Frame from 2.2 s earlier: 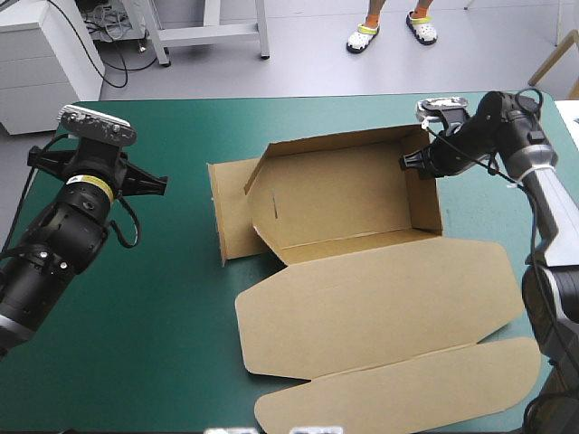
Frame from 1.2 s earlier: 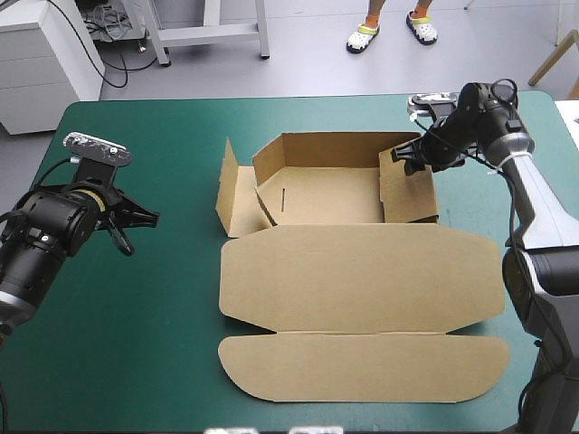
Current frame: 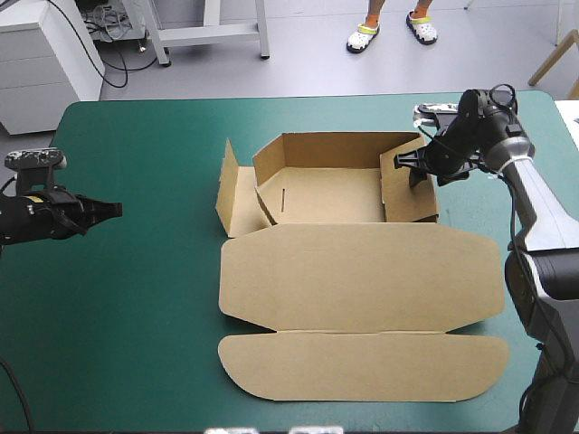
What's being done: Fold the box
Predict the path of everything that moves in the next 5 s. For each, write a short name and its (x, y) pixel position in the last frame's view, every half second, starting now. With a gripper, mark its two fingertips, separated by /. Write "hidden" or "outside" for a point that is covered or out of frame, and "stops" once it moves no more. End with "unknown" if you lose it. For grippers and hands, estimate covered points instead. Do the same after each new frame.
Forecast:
brown cardboard box: (358, 269) (358, 268) (358, 268) (359, 268) (361, 264) (351, 250) (345, 244) (324, 256) (300, 272) (277, 288) (268, 294)
left gripper: (80, 213)/(85, 217) (80, 213)/(85, 217) (80, 213)/(85, 217) (82, 212)/(87, 216) (97, 205)/(102, 210) (138, 190)/(141, 197) (166, 179)/(167, 186) (176, 182)/(177, 189) (183, 187)/(184, 194) (190, 193)/(190, 200) (182, 224)/(182, 231)
right gripper: (412, 185)/(441, 184) (413, 189)/(430, 188) (415, 191)/(424, 191) (418, 184)/(427, 183) (422, 170)/(430, 169) (425, 149)/(433, 148) (427, 140)/(436, 140) (398, 152)/(406, 151) (362, 167)/(369, 166) (325, 182)/(332, 180) (308, 187)/(315, 185)

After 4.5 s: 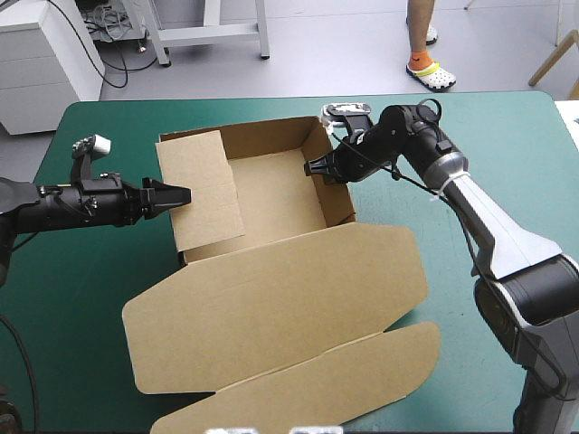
brown cardboard box: (277, 288) (268, 294) (256, 300) (246, 308) (247, 308) (262, 296) (277, 284) (282, 284) (281, 289) stops
left gripper: (190, 193)/(190, 199) (182, 224)/(182, 230) (162, 235)/(164, 241) (142, 252)/(137, 256) (144, 252)/(137, 255) (173, 229)/(166, 231) (202, 206)/(194, 207) (214, 203)/(206, 204) (217, 211)/(208, 211) (220, 211)/(208, 210) (239, 203)/(205, 199)
right gripper: (326, 182)/(333, 180) (309, 186)/(316, 185) (300, 194)/(307, 192) (295, 204)/(303, 203) (297, 204)/(305, 202) (322, 198)/(330, 197) (348, 192)/(356, 192) (356, 196)/(364, 195) (355, 205)/(363, 204) (354, 206)/(364, 205) (355, 205)/(379, 201)

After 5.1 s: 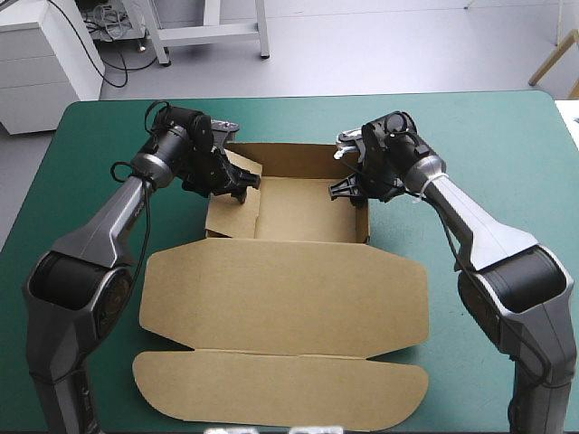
brown cardboard box: (284, 291) (284, 289) (284, 290) (294, 296) (304, 302) (363, 285) (431, 263) (490, 247) (518, 251) (528, 252) (528, 252)
left gripper: (242, 202)/(204, 196) (233, 164)/(202, 160) (165, 150)/(155, 147) (141, 227)/(133, 224) (118, 304)/(110, 302) (107, 336)/(100, 334) (99, 360)/(92, 357) (93, 378)/(86, 375) stops
right gripper: (356, 205)/(383, 201) (363, 178)/(391, 176) (358, 183)/(381, 181) (356, 194)/(372, 192) (354, 204)/(364, 202) (425, 197)/(432, 196) (510, 187)/(514, 188) (576, 179)/(577, 181) outside outside outside

